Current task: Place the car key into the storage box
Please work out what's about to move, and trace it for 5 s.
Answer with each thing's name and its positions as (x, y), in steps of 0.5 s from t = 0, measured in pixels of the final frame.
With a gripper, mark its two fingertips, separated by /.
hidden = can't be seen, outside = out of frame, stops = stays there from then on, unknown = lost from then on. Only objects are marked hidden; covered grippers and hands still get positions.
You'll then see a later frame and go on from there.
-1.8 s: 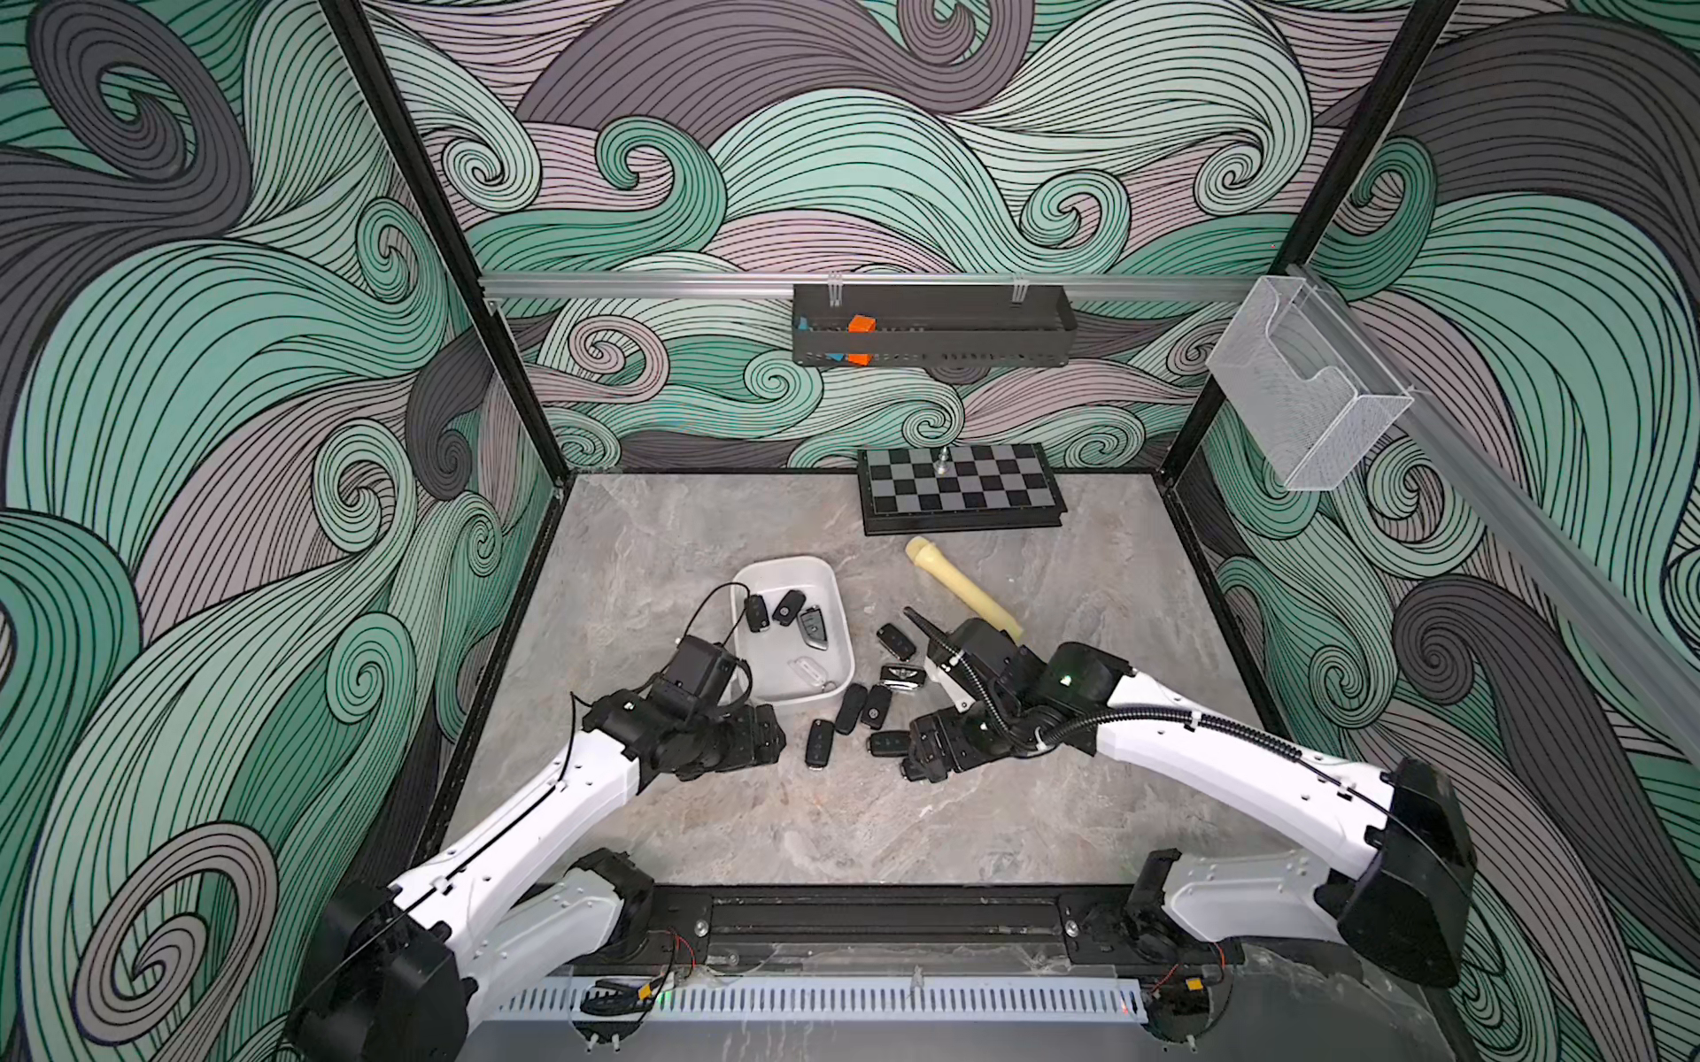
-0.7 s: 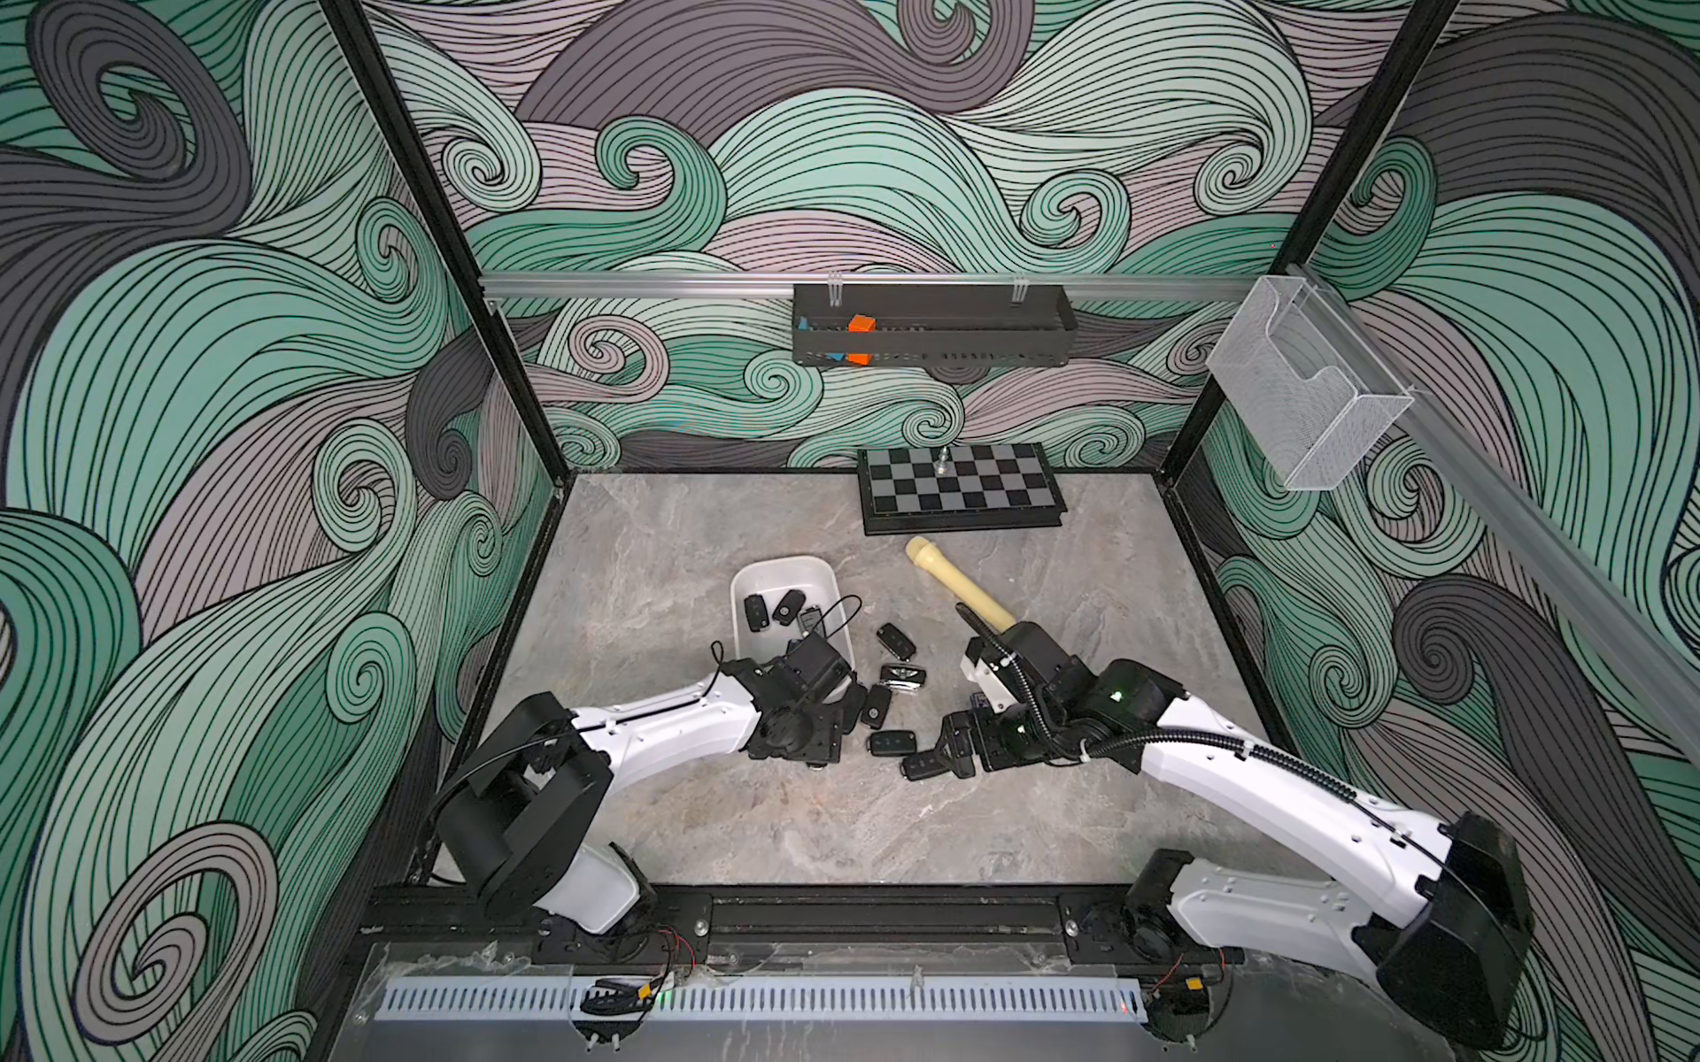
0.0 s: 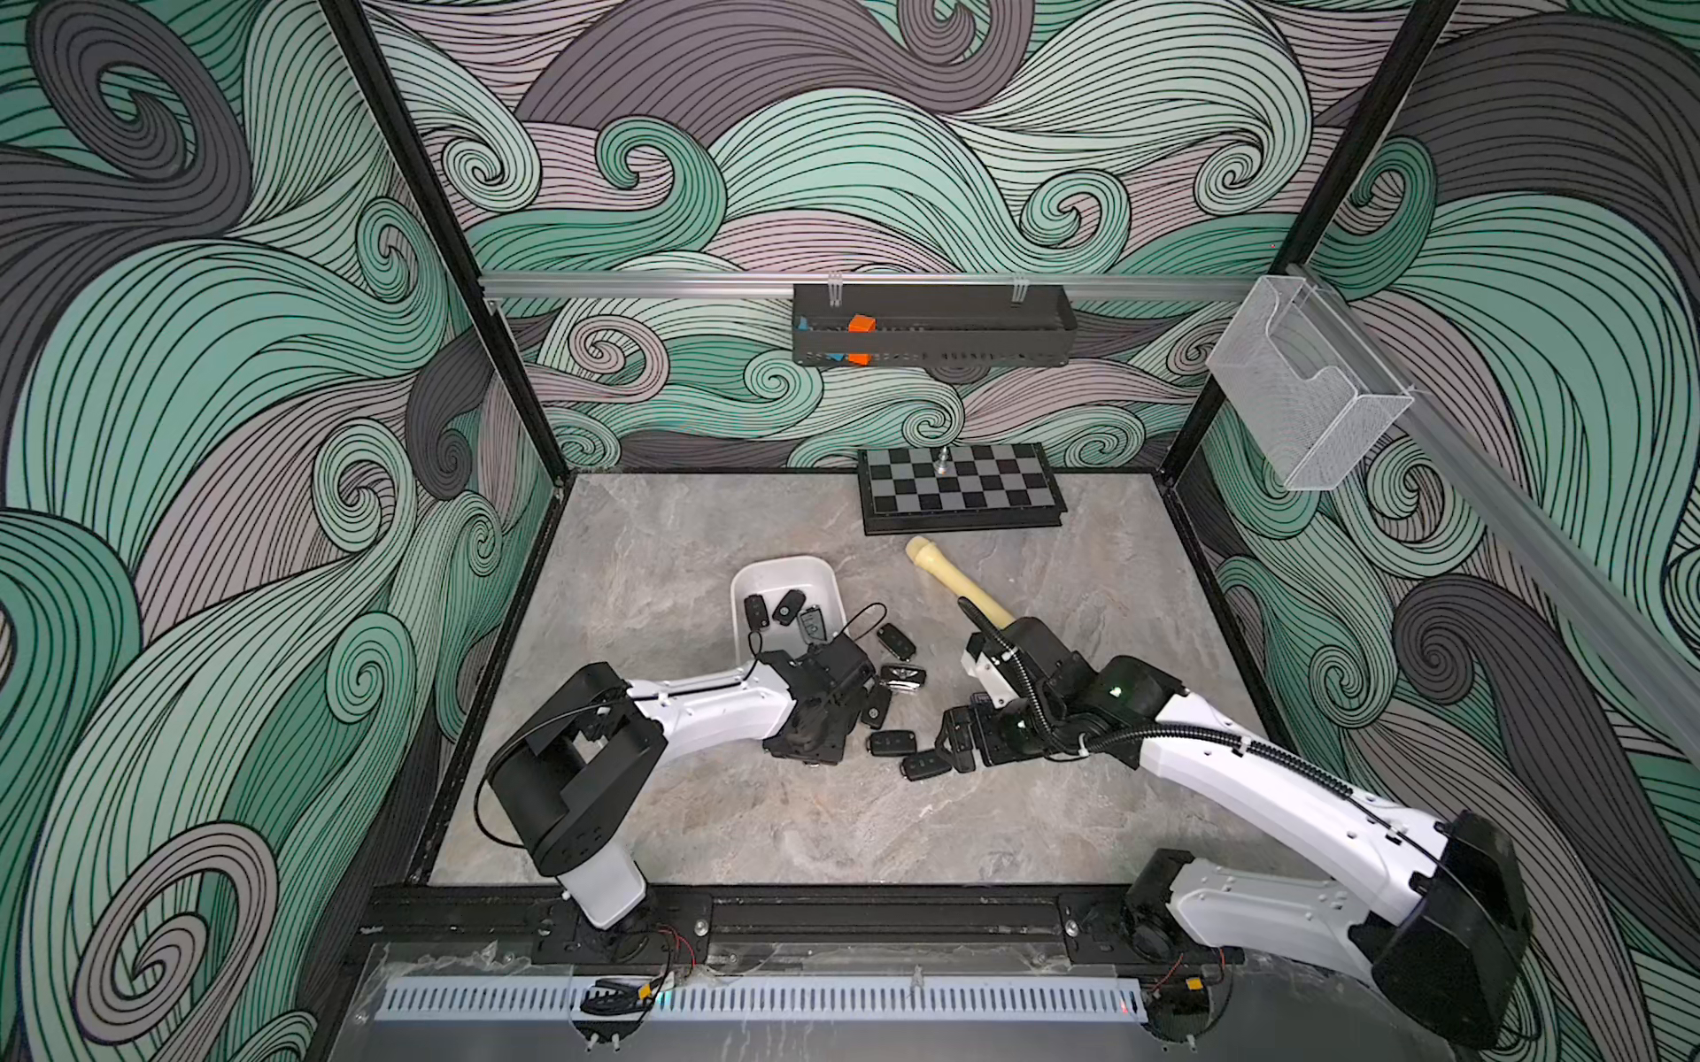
black car key: (818, 743) (815, 742) (805, 741) (794, 694) (785, 651) stops
left gripper: (831, 765)/(842, 727) (828, 766)/(839, 729) (818, 770)/(829, 733) (802, 718)/(817, 687) (787, 671)/(807, 646) (782, 660)/(810, 639) (775, 659)/(817, 640) (784, 652)/(819, 622) (804, 654)/(797, 602) (782, 665)/(766, 612) (766, 663)/(751, 611)
right gripper: (954, 770)/(946, 712) (952, 770)/(943, 713) (951, 770)/(940, 714) (947, 761)/(937, 705) (941, 751)/(933, 696) (938, 743)/(931, 686) (939, 742)/(932, 684) (928, 733)/(917, 680) (897, 693)/(882, 648) (880, 658)/(863, 616) (885, 658)/(866, 617)

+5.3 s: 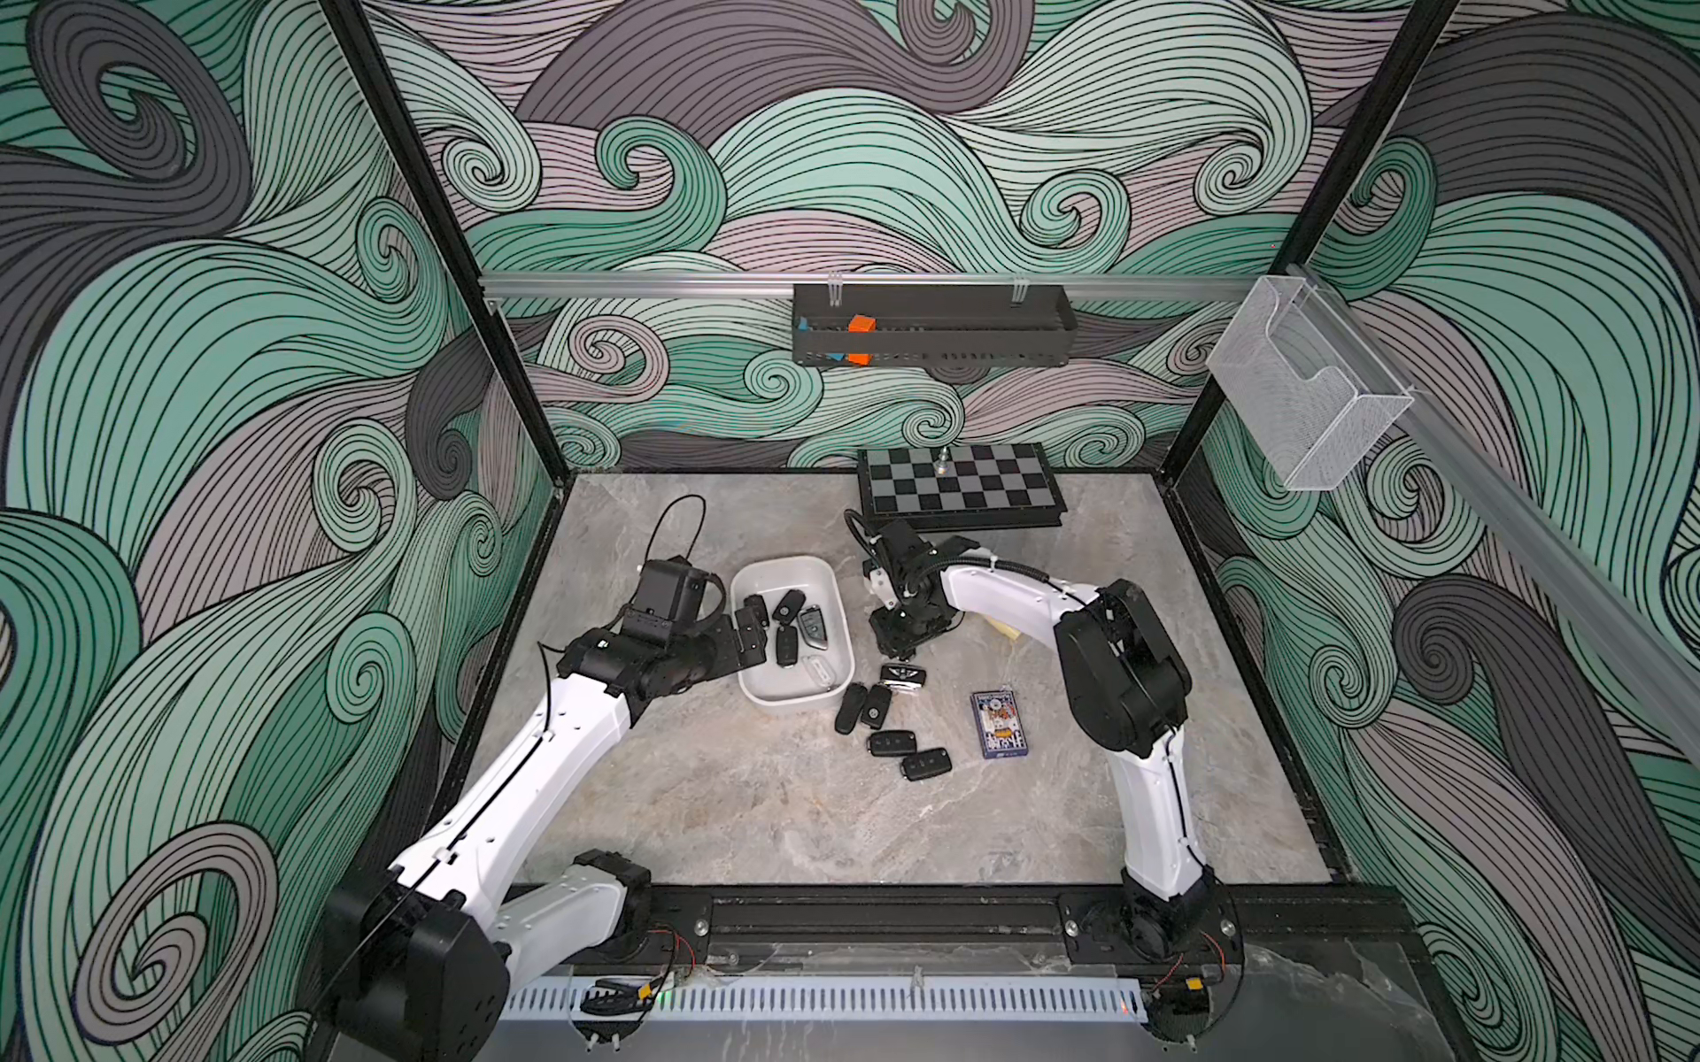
black car key: (895, 640) (895, 640) (895, 619) (839, 632) (789, 658) (789, 645) (792, 643) (792, 643) (794, 640) stops
left gripper: (762, 661)/(746, 611) (757, 661)/(738, 611) (746, 661)/(725, 613) (749, 650)/(725, 611) (730, 621)/(699, 589) (728, 616)/(696, 587) (730, 618)/(698, 588) (741, 624)/(709, 592) (765, 605)/(735, 575) (785, 588)/(756, 558) (779, 574)/(749, 543)
right gripper: (890, 658)/(871, 619) (898, 656)/(879, 627) (898, 635)/(882, 603) (842, 650)/(826, 616) (781, 682)/(768, 650) (778, 666)/(757, 645) (784, 663)/(751, 636) (770, 643)/(749, 600) (857, 688)/(839, 644) (930, 727)/(913, 682) (910, 725)/(889, 680)

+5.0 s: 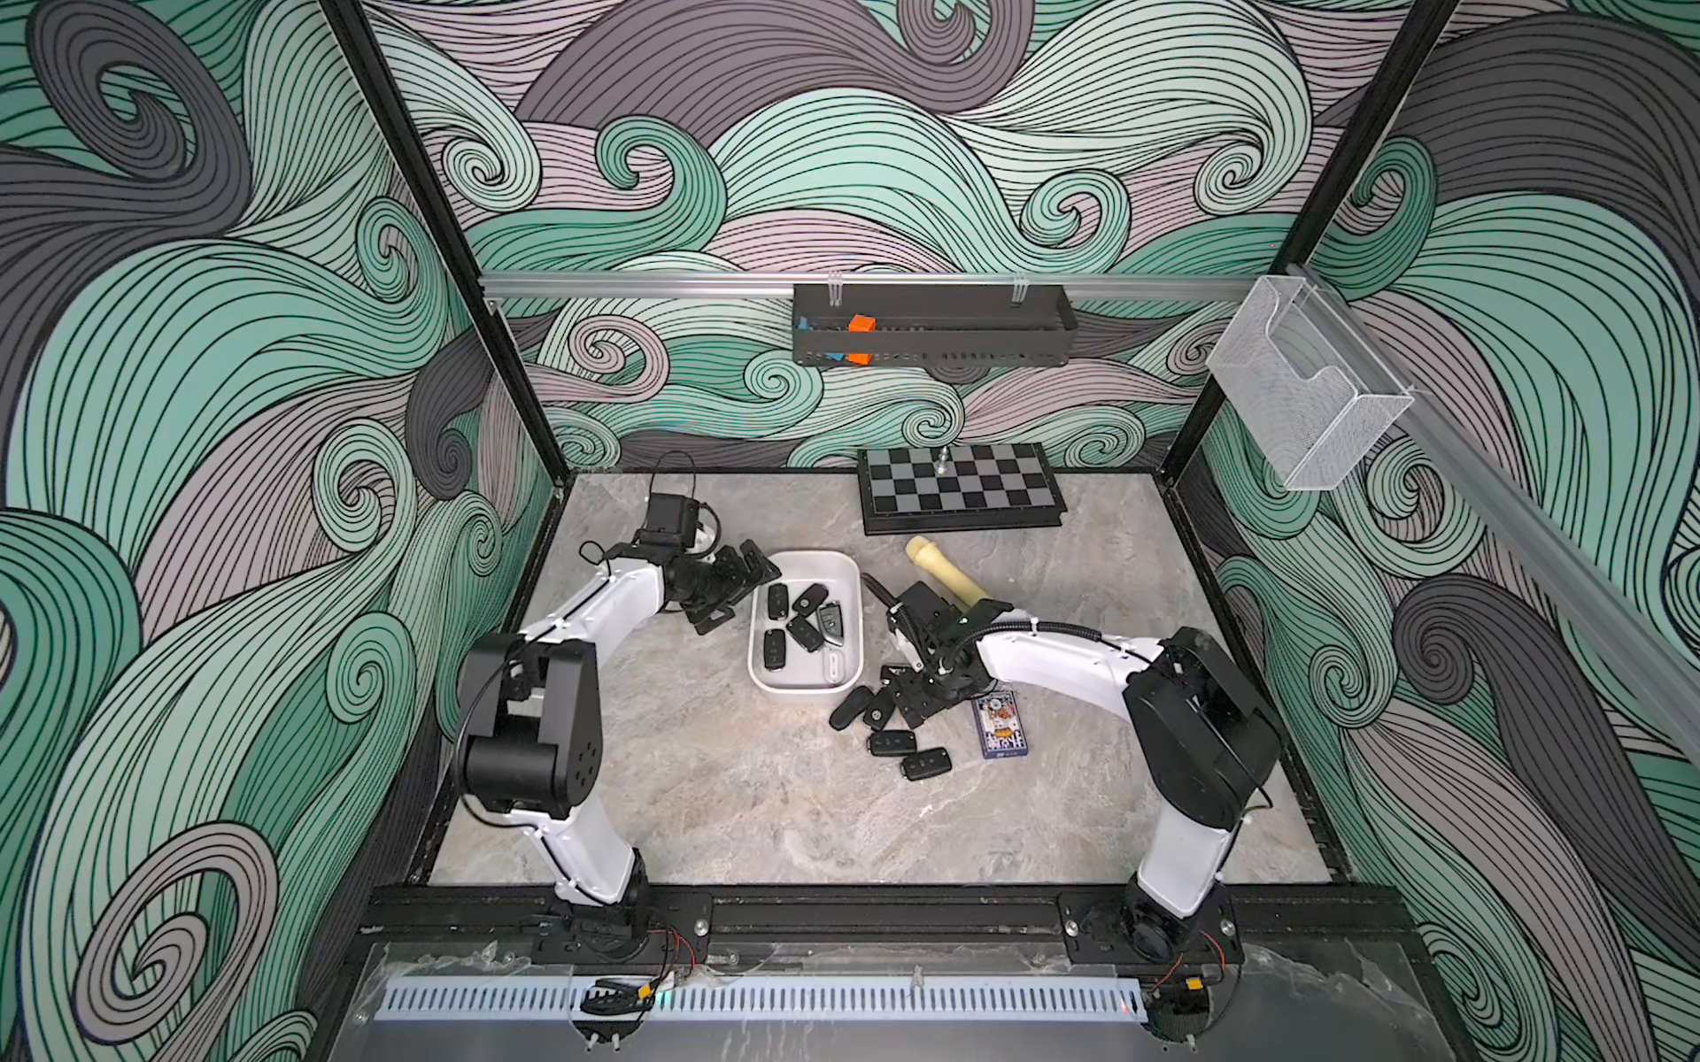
black and silver car key: (903, 677) (903, 677) (908, 670) (915, 662) (921, 651) (882, 639) (835, 653) (818, 666) stops
left gripper: (778, 573)/(749, 542) (760, 621)/(730, 584) (757, 637)/(730, 600) (757, 639)/(730, 603) (758, 656)/(729, 621) (764, 671)/(733, 637) (760, 676)/(730, 641) (757, 677)/(728, 643) (757, 678)/(729, 644) (758, 682)/(730, 646) (772, 709)/(751, 665)
right gripper: (908, 725)/(887, 680) (903, 712)/(885, 669) (906, 690)/(890, 654) (917, 681)/(899, 646) (922, 667)/(908, 633) (885, 658)/(869, 626) (839, 671)/(822, 641) (823, 684)/(804, 657) (822, 683)/(797, 660) (830, 676)/(805, 640) (881, 721)/(866, 667)

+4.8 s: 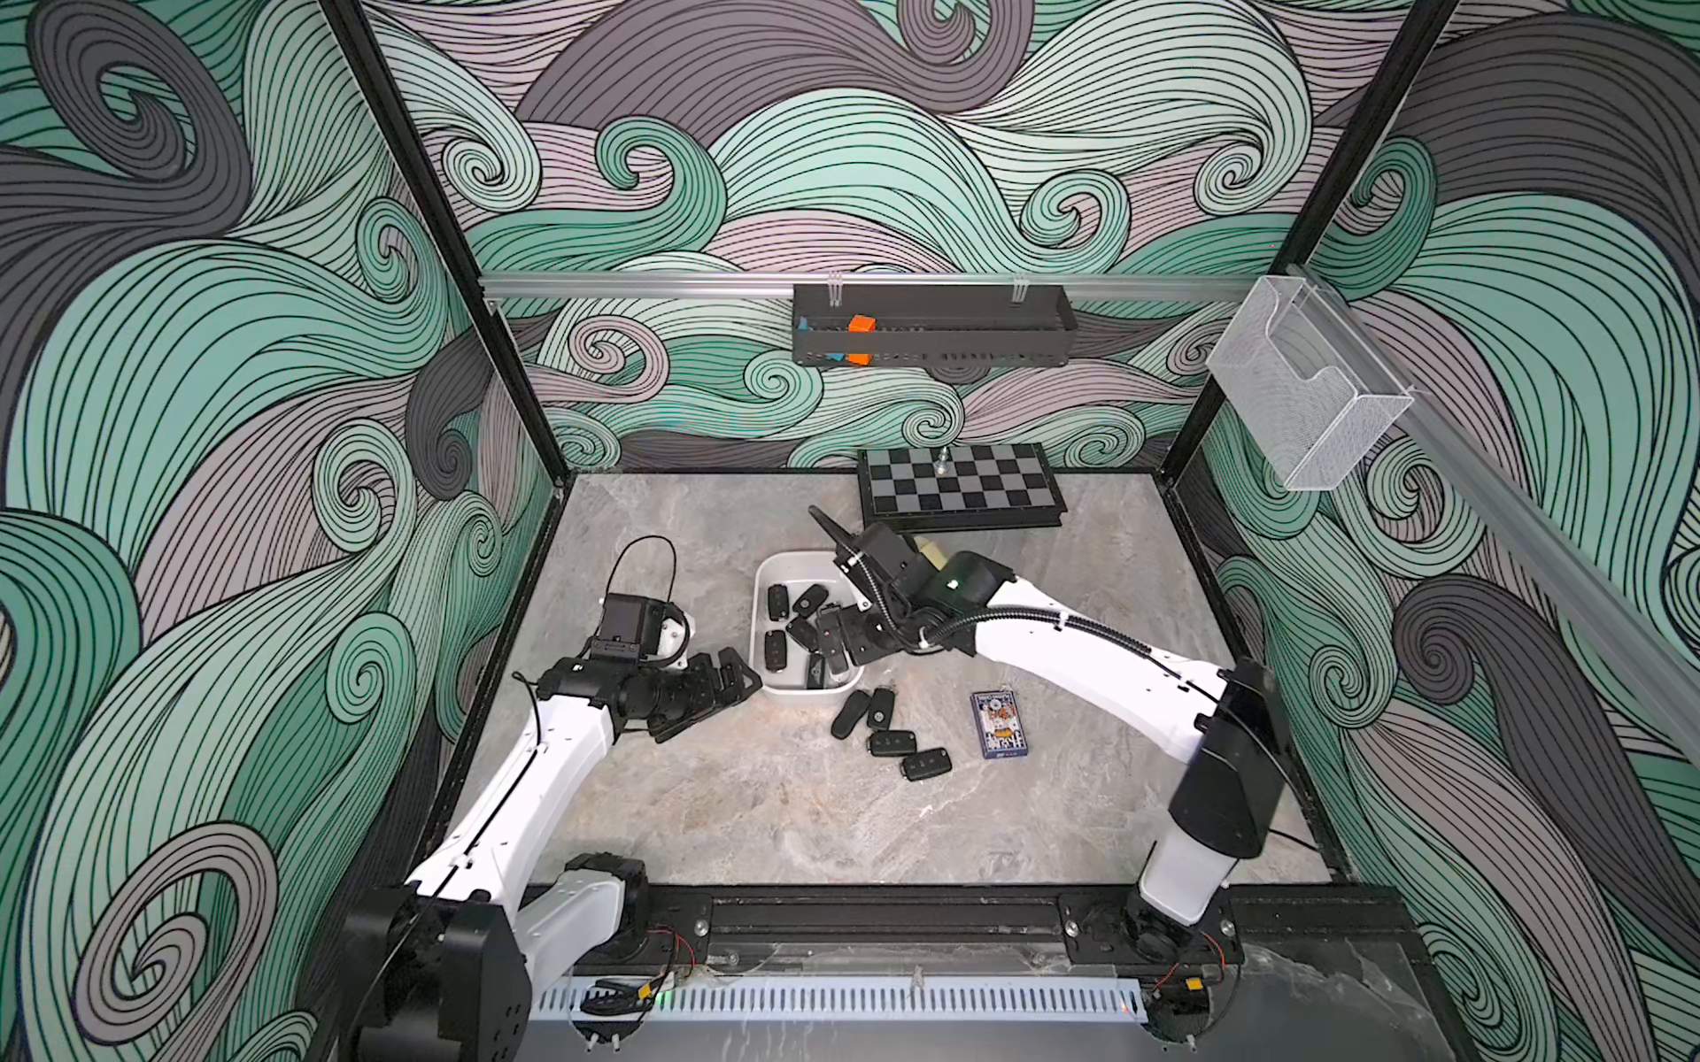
black car key: (850, 714) (850, 714) (850, 714) (850, 714) (850, 714) (850, 714) (839, 727) (828, 681) (817, 635) (805, 587) (822, 583)
left gripper: (760, 685)/(730, 648) (786, 735)/(776, 685) (819, 756)/(819, 706) (853, 758)/(863, 705) (865, 743)/(880, 701) (854, 738)/(873, 708) (839, 751)/(858, 722) (828, 704)/(847, 676) (817, 656)/(836, 629) (800, 608)/(826, 581) (815, 599)/(841, 578)
right gripper: (837, 672)/(818, 619) (932, 778)/(922, 722) (955, 789)/(943, 732) (969, 787)/(955, 727) (972, 779)/(959, 720) (968, 776)/(959, 717) (959, 765)/(951, 709) (957, 752)/(949, 697) (954, 740)/(947, 685) (946, 722)/(938, 664) (942, 715)/(932, 658)

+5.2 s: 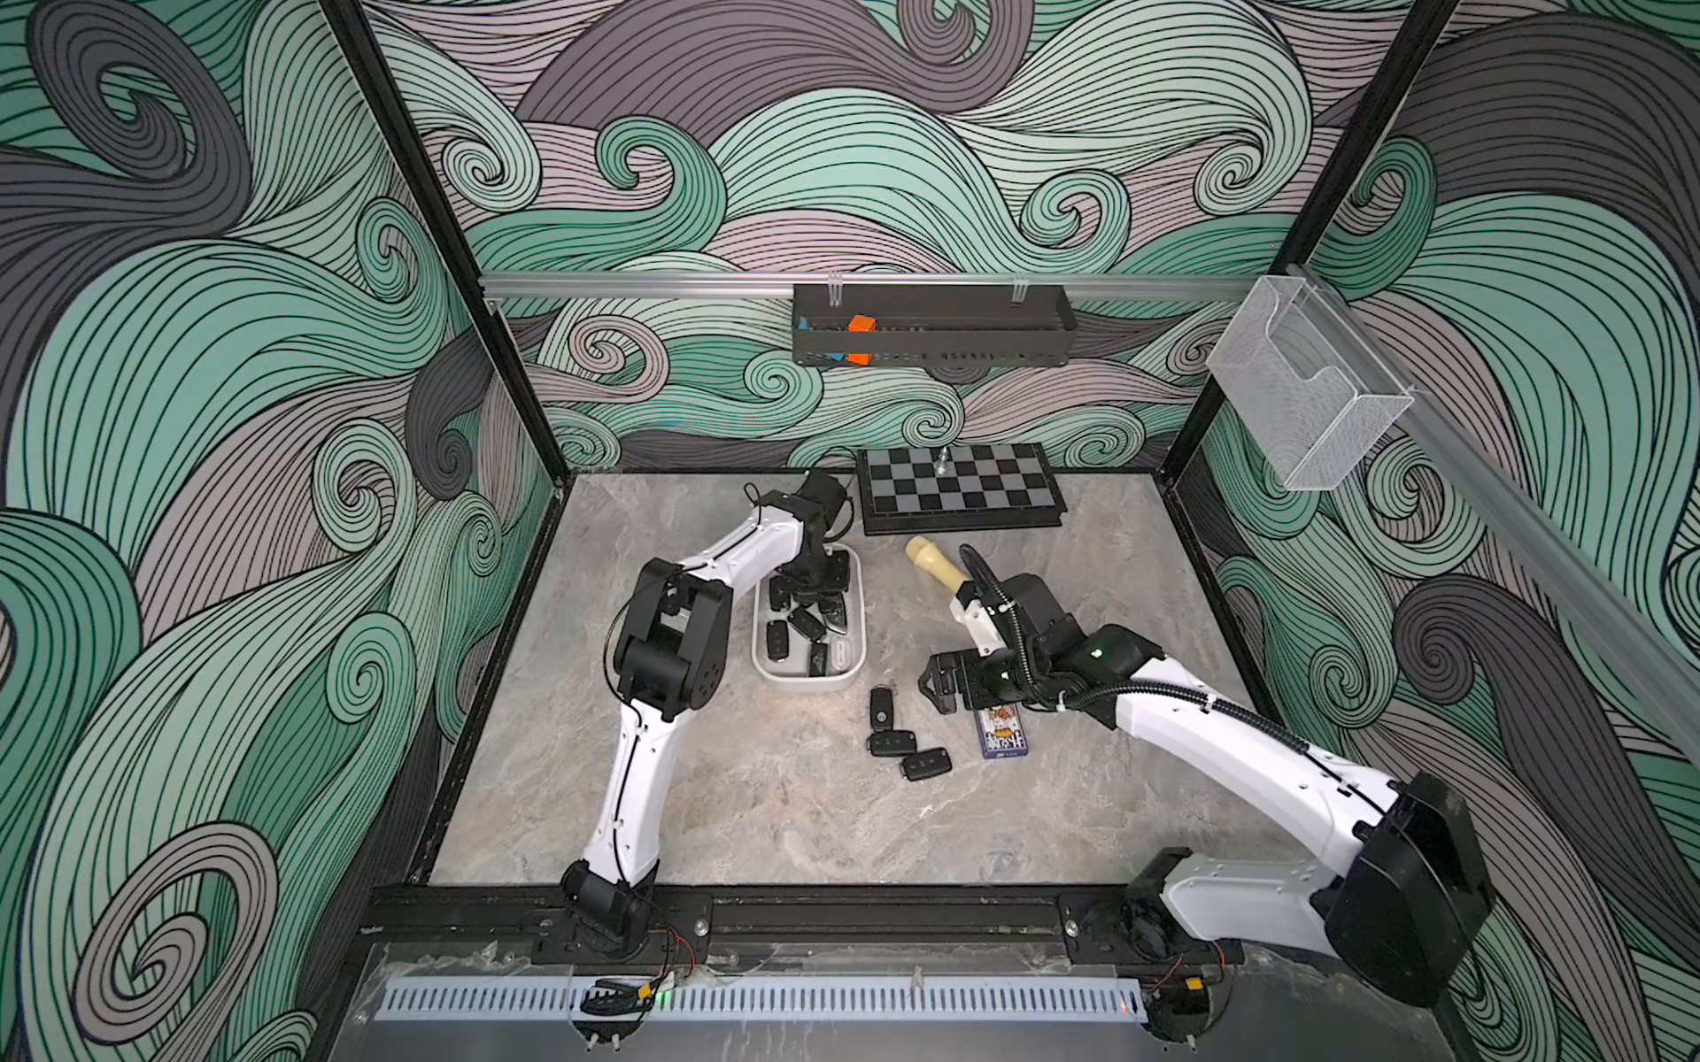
black car key: (879, 709) (879, 709) (879, 709) (879, 709) (879, 709) (879, 709) (883, 705) (892, 694) (902, 684) (869, 664) (817, 643)
left gripper: (821, 595)/(847, 576) (807, 600)/(847, 584) (829, 648)/(821, 603) (797, 706)/(776, 661) (777, 697)/(751, 656) (767, 696)/(738, 656) (766, 694)/(739, 654) (768, 689)/(740, 649) (770, 684)/(741, 644) (761, 676)/(732, 637) (748, 666)/(718, 629)
right gripper: (940, 712)/(930, 656) (938, 717)/(927, 661) (916, 751)/(908, 696) (895, 741)/(885, 688) (872, 732)/(858, 683) (876, 734)/(861, 691) (883, 728)/(870, 691) (892, 717)/(879, 680) (902, 705)/(889, 668) (869, 684)/(856, 649) (818, 662)/(804, 631)

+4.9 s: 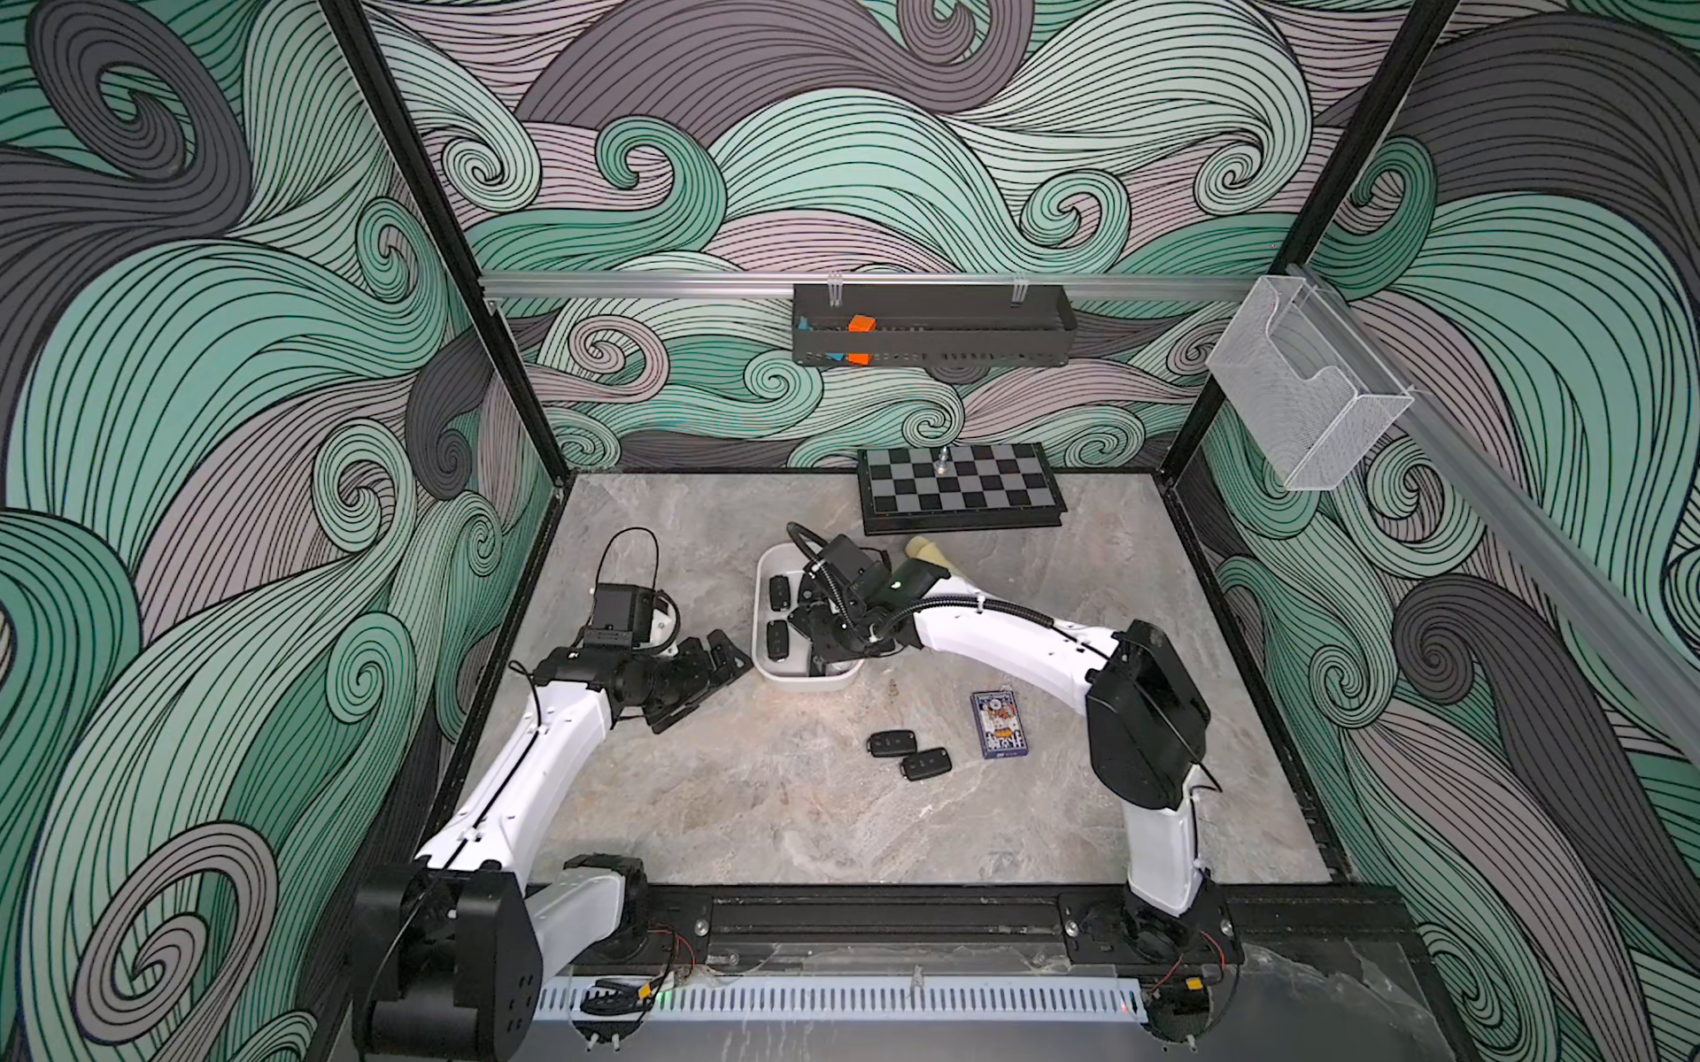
left gripper: (749, 666)/(720, 629) (742, 666)/(711, 629) (741, 666)/(709, 629) (741, 669)/(709, 632) (745, 679)/(715, 641) (777, 737)/(757, 689) (813, 798)/(814, 743) (874, 794)/(893, 743) (887, 794)/(909, 743) (906, 778)/(924, 735) (898, 767)/(916, 735)
right gripper: (821, 661)/(807, 629) (807, 663)/(792, 636) (809, 662)/(780, 646) (837, 675)/(814, 641) (878, 702)/(864, 645) (968, 785)/(950, 727) (994, 812)/(978, 752) (1001, 812)/(983, 751) stops

